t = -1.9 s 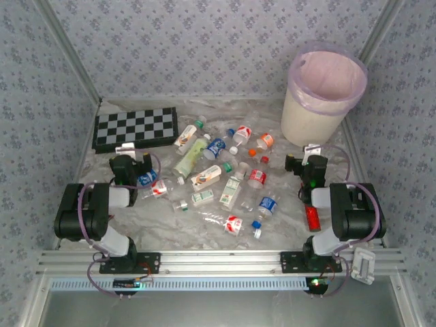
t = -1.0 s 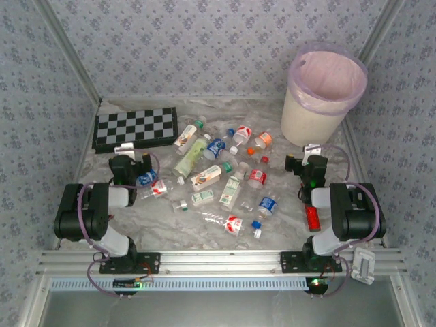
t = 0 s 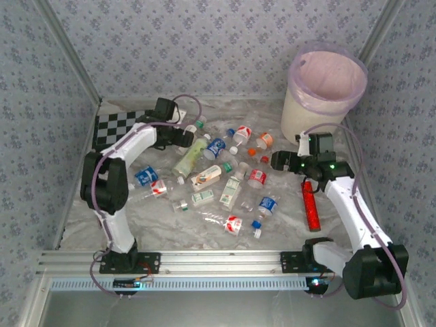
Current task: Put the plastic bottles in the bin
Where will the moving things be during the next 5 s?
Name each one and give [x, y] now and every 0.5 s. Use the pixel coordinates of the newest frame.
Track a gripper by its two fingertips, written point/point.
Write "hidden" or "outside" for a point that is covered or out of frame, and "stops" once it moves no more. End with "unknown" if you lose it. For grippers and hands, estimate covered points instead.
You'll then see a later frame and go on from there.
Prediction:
white-label bottle with green neck: [189, 135] [189, 135] [189, 133] [194, 127] [221, 137] [231, 140] [256, 118] [298, 80] [314, 71] hidden hidden
robot's left gripper: [171, 131]/[189, 137] [176, 134]/[192, 139] [179, 136]/[191, 140] [179, 119]/[191, 123] [212, 149]/[223, 153] [221, 147]/[232, 151] [214, 145]/[237, 152] [195, 153]/[219, 157] [189, 157]/[213, 160] [181, 161]/[206, 163] [159, 172]/[184, 170]
robot's right gripper: [275, 160]/[297, 163] [271, 163]/[292, 165] [272, 163]/[292, 165] [258, 141]/[274, 143] [236, 117]/[248, 120] [236, 119]/[246, 123] [249, 103]/[256, 105] [321, 48]/[333, 50] [324, 46]/[336, 47] [314, 71]/[324, 71] [315, 87]/[334, 89]

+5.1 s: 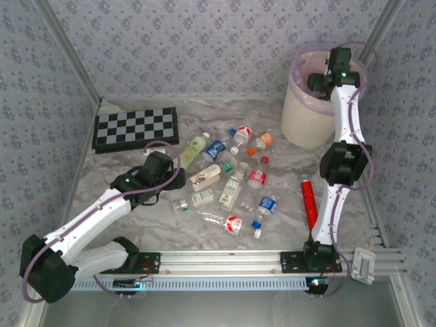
blue-label bottle with white cap: hidden hidden hidden [151, 170] [150, 160] [160, 143] [213, 144] [225, 141] [263, 111] [305, 77] [317, 79]
robot's left gripper: [154, 174]/[179, 172] [139, 184]/[162, 176] [126, 171]/[150, 167] [134, 173]/[158, 172] [139, 165]/[154, 166] [148, 145]/[163, 144] [207, 157]/[219, 159] [215, 151]/[228, 153] [217, 150]/[233, 153] [203, 152]/[225, 155] [201, 155]/[223, 158]
robot's right gripper: [315, 85]/[338, 88] [312, 66]/[342, 69] [286, 93]/[312, 96] [284, 99]/[310, 100] [286, 101]/[313, 102] [268, 114]/[288, 113] [229, 128]/[243, 126] [232, 125]/[248, 124] [238, 123]/[248, 123] [310, 64]/[326, 65] [339, 50]/[355, 51]

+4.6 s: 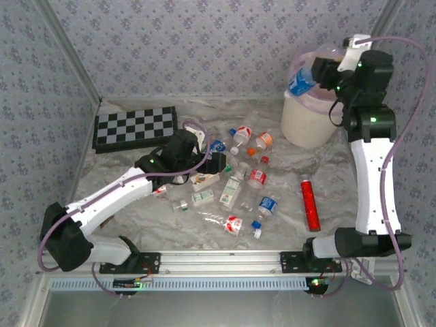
blue-label bottle with white cap: [311, 73] [318, 80] [323, 86] hidden hidden hidden hidden hidden hidden hidden hidden
light green bottle: hidden hidden hidden hidden hidden hidden [189, 154] [189, 147] [212, 135] [230, 140] [244, 147]
robot's left gripper: [202, 153]/[224, 156] [201, 155]/[223, 158] [195, 153]/[219, 158] [194, 153]/[218, 161] [189, 151]/[213, 159] [173, 149]/[195, 155] [173, 161]/[192, 168] [175, 161]/[188, 165] [189, 146]/[202, 150] [227, 163]/[238, 170] [229, 163]/[241, 170]
robot's right gripper: [319, 60]/[335, 61] [336, 55]/[351, 56] [318, 85]/[330, 86] [317, 87]/[336, 90] [325, 79]/[353, 85] [292, 109]/[314, 115] [283, 120]/[301, 127] [277, 135]/[294, 142] [244, 143]/[259, 144] [239, 135]/[255, 137] [248, 133]/[257, 134]

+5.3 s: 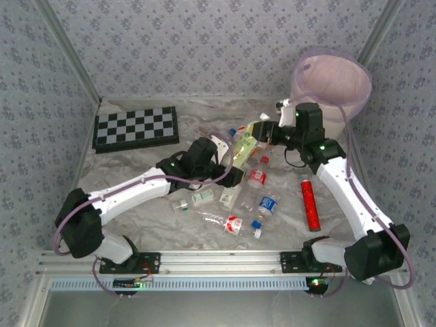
light green bottle: [246, 144] [320, 74] [323, 71] [316, 80] hidden hidden hidden hidden hidden hidden hidden
robot's left gripper: [221, 160]/[242, 171] [200, 163]/[223, 172] [187, 166]/[211, 173] [182, 172]/[207, 177] [183, 173]/[207, 178] [183, 173]/[208, 178] [160, 177]/[185, 167] [155, 202]/[164, 180] [160, 199]/[165, 175] [165, 190]/[167, 176] [157, 179]/[160, 168]
robot's right gripper: [252, 128]/[262, 129] [331, 57]/[348, 59] [331, 52]/[347, 53] [314, 75]/[327, 75] [312, 93]/[325, 94] [308, 93]/[333, 95] [320, 68]/[349, 72] [284, 79]/[309, 80] [277, 87]/[300, 89] [276, 86]/[298, 87] [270, 89]/[290, 90]

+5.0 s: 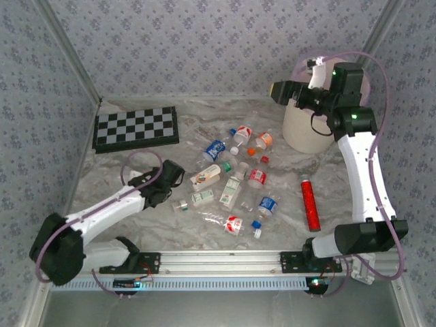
clear bottle with red and white label: hidden [161, 149] [214, 148] [220, 146] [278, 89] [333, 62] [320, 78] hidden hidden hidden hidden
robot's left gripper: [158, 183]/[160, 171] [169, 163]/[178, 158] [210, 161]/[218, 164] [215, 160]/[223, 164] [205, 155]/[225, 165] [204, 160]/[224, 168] [206, 159]/[227, 167] [205, 159]/[226, 166] [207, 159]/[229, 166] [208, 156]/[230, 163] [203, 141]/[225, 148]
robot's right gripper: [272, 88]/[293, 89] [236, 107]/[249, 108] [219, 118]/[232, 119] [217, 123]/[225, 123] [274, 65]/[285, 67] [354, 28]/[371, 31] [325, 61]/[338, 63] [316, 77]/[327, 79] [306, 94]/[323, 100] [311, 84]/[335, 92] [323, 80]/[348, 91]

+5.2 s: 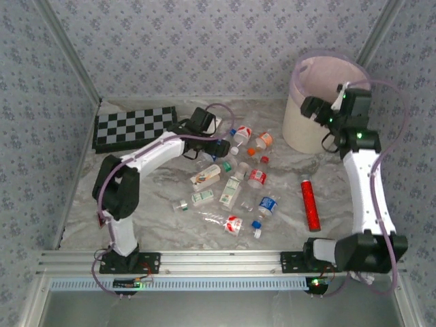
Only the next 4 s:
blue-label bottle with blue cap: [216, 148] [218, 143] [221, 138] [224, 132] [240, 146] [271, 116] [307, 82] [326, 64] hidden
robot's left gripper: [205, 138]/[226, 146] [204, 148]/[221, 156] [202, 146]/[213, 152] [213, 141]/[224, 146] [231, 155]/[241, 161] [232, 154]/[242, 161] [226, 149]/[247, 161] [209, 149]/[231, 161] [203, 153]/[226, 165]
robot's right gripper: [308, 104]/[332, 114] [287, 127]/[308, 135] [283, 128]/[303, 136] [250, 130]/[264, 133] [243, 132]/[258, 136] [246, 133]/[255, 135] [274, 99]/[284, 101] [360, 41]/[375, 46] [325, 72]/[335, 74]

